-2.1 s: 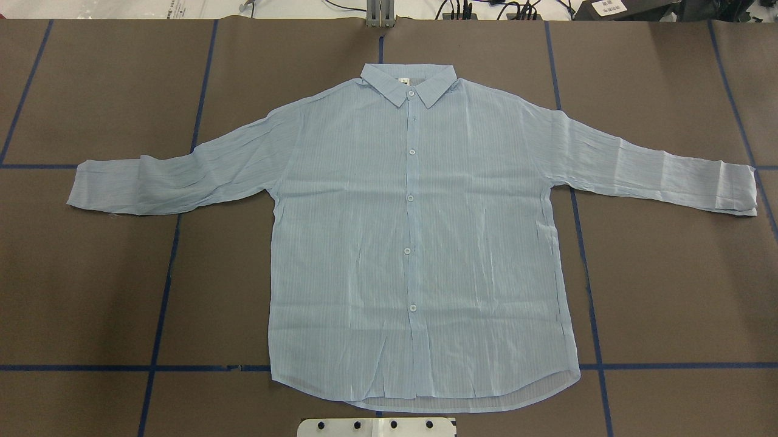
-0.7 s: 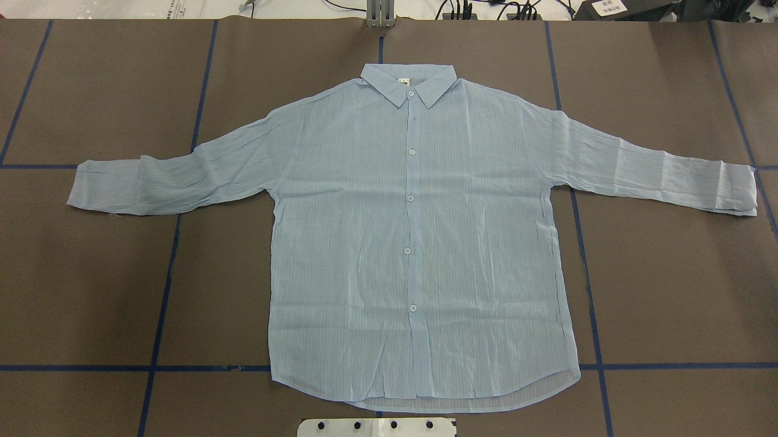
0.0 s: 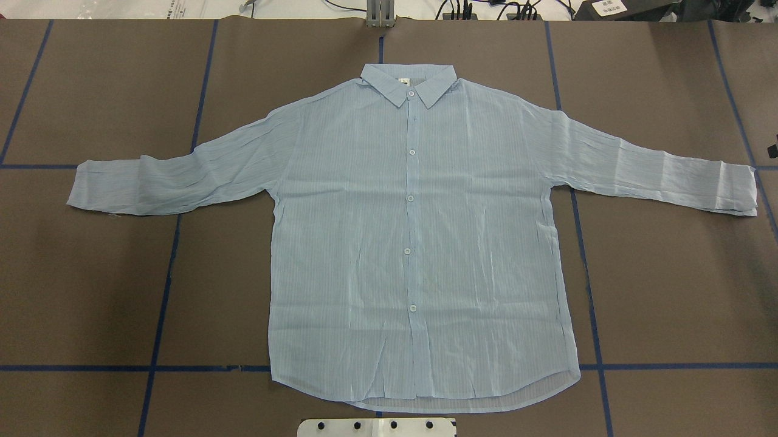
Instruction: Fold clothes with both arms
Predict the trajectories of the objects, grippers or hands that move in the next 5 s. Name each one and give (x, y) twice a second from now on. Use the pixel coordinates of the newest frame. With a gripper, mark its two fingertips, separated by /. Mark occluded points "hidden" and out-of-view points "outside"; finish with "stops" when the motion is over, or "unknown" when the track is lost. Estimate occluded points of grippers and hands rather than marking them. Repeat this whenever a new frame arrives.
light blue button-up shirt: (412, 231) (412, 231) (412, 231) (412, 231) (412, 231) (412, 231) (412, 230) (411, 229) (407, 230) (395, 232) (387, 235)
robot's right gripper: (772, 154)/outside (740, 170)/outside (733, 186)/(773, 185) (733, 193)/(770, 193) (735, 198)/(763, 197) (736, 200)/(752, 200) (735, 194)/(744, 194) (744, 170)/(745, 170) (695, 123)/(696, 123) (548, 80)/(549, 80) (425, 91)/(425, 91)

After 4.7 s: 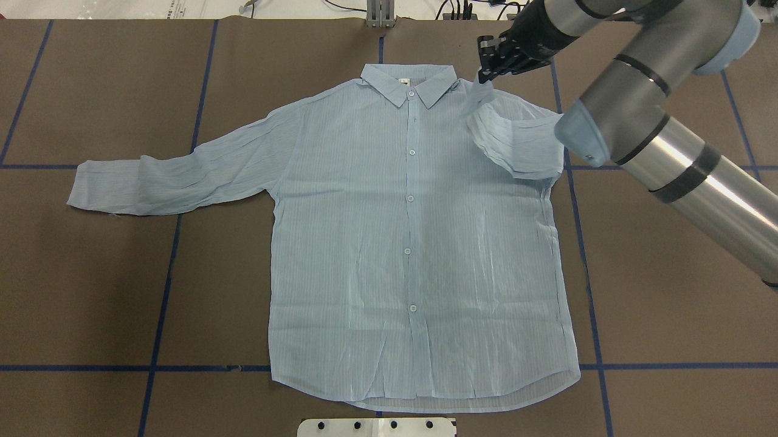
robot's left gripper: outside outside outside outside outside (10, 163)/(54, 162) (46, 178)/(82, 178) (63, 173)/(91, 173) (67, 170)/(92, 170) (68, 171)/(92, 171) (73, 174)/(96, 175)
robot's right gripper: (480, 80)/(480, 80) (396, 109)/(397, 109) (352, 121)/(353, 121) (306, 122)/(342, 119) (323, 127)/(369, 125) (394, 121)/(441, 117) (438, 121)/(486, 117) (441, 120)/(488, 117) stops

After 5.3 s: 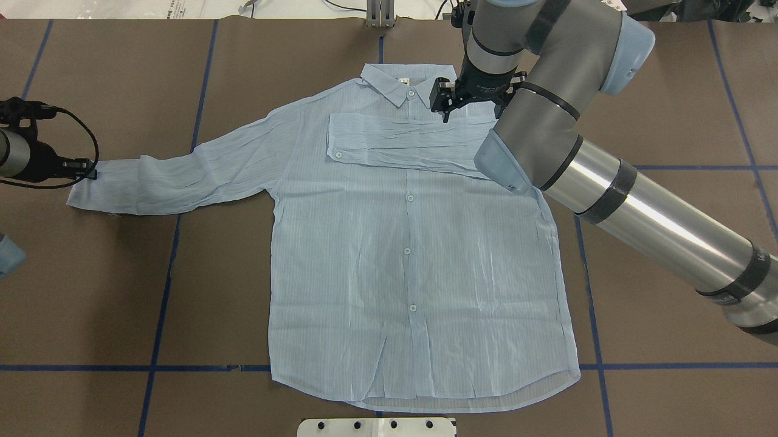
light blue button-up shirt: (387, 235) (387, 235) (387, 235) (387, 235) (387, 235) (387, 235) (390, 235) (398, 237) (412, 241) stops
robot's left gripper: (77, 175)/(96, 176) (78, 176)/(94, 176) (80, 175)/(94, 175) (80, 174)/(95, 175) (83, 172)/(92, 172) (90, 167)/(90, 167) (137, 130)/(137, 130) (245, 114)/(245, 114) (324, 99)/(324, 99) (365, 85)/(365, 84) (367, 69)/(367, 68)
robot's right gripper: (446, 119)/(493, 115) (447, 117)/(495, 114) (450, 117)/(498, 114) (453, 118)/(500, 115) (454, 119)/(501, 116) (460, 123)/(507, 119) (490, 123)/(537, 118) (561, 122)/(608, 112) (627, 124)/(672, 111) (638, 127)/(683, 114) (639, 128)/(684, 115)

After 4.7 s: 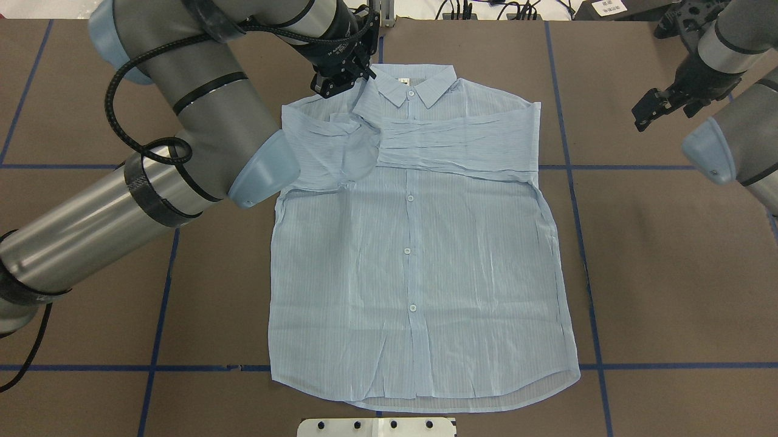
robot's left gripper: (368, 76)/(368, 76) (370, 65)/(370, 65) (386, 71)/(386, 71) (416, 119)/(416, 119) (460, 159)/(460, 158) (482, 181)/(502, 150) (463, 198)/(498, 163) (354, 230)/(399, 208) (286, 248)/(335, 235) (261, 259)/(311, 250) (263, 260)/(312, 251)
robot's right gripper: (639, 128)/(684, 115) (639, 128)/(684, 115) (639, 129)/(685, 116) (638, 129)/(683, 116) (634, 129)/(679, 118) (630, 125)/(674, 114) (628, 126)/(673, 116) (590, 175)/(639, 170) (550, 274)/(600, 275) (536, 335)/(586, 340) (542, 345)/(591, 350)

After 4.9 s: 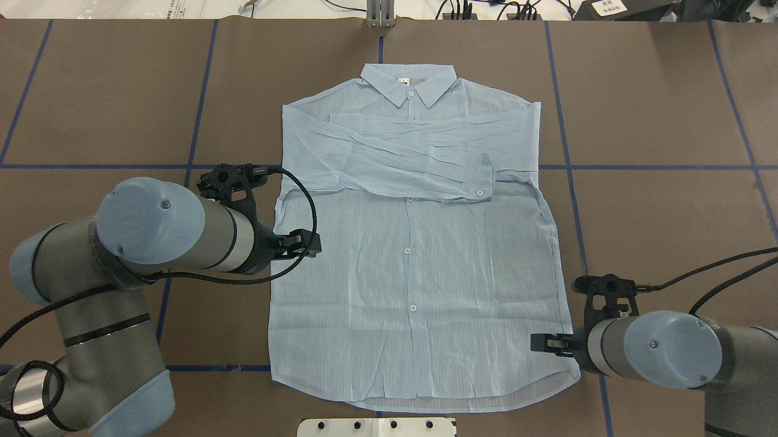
robot's left gripper: (262, 260)/(311, 251) (262, 260)/(312, 251) (263, 260)/(312, 251) (264, 260)/(314, 250) (264, 259)/(313, 250) (264, 259)/(314, 249) (265, 259)/(315, 249) (264, 259)/(314, 249) (257, 285)/(305, 272) (262, 364)/(306, 347) (264, 384)/(301, 370)
robot's right gripper: (540, 344)/(589, 349) (546, 354)/(591, 359) (552, 364)/(589, 368) (561, 369)/(593, 372) (563, 372)/(588, 374) (567, 372)/(587, 374) (570, 372)/(583, 373) (569, 370)/(569, 370) (556, 366)/(556, 366) (552, 359)/(552, 359) (547, 356)/(548, 356)

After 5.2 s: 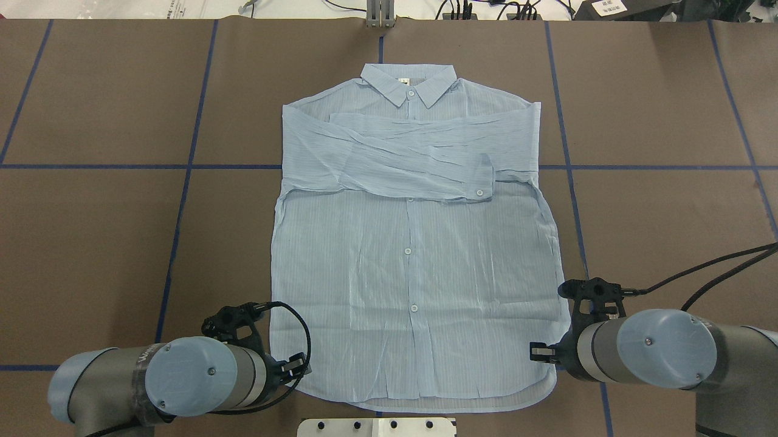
light blue button-up shirt: (417, 244) (417, 244) (417, 244) (417, 244) (417, 244) (416, 243) (414, 237) (413, 234) (412, 231) (412, 228) (413, 216)
robot's left gripper: (264, 385)/(300, 371) (266, 384)/(296, 372) (265, 382)/(291, 372) (271, 379)/(288, 372) (276, 374)/(283, 371) (283, 366)/(284, 366) (283, 350)/(283, 350) (281, 347)/(281, 347) (279, 349)/(279, 349) (279, 342)/(280, 342) (268, 297)/(268, 297)
robot's right gripper: (547, 356)/(548, 356) (548, 356)/(548, 356) (548, 354)/(549, 355) (549, 353)/(550, 353) (550, 352)/(550, 352) (545, 340)/(545, 340) (548, 322)/(548, 322) (555, 311)/(555, 311) (558, 307)/(558, 307) (558, 300)/(559, 300) (551, 256)/(551, 256)

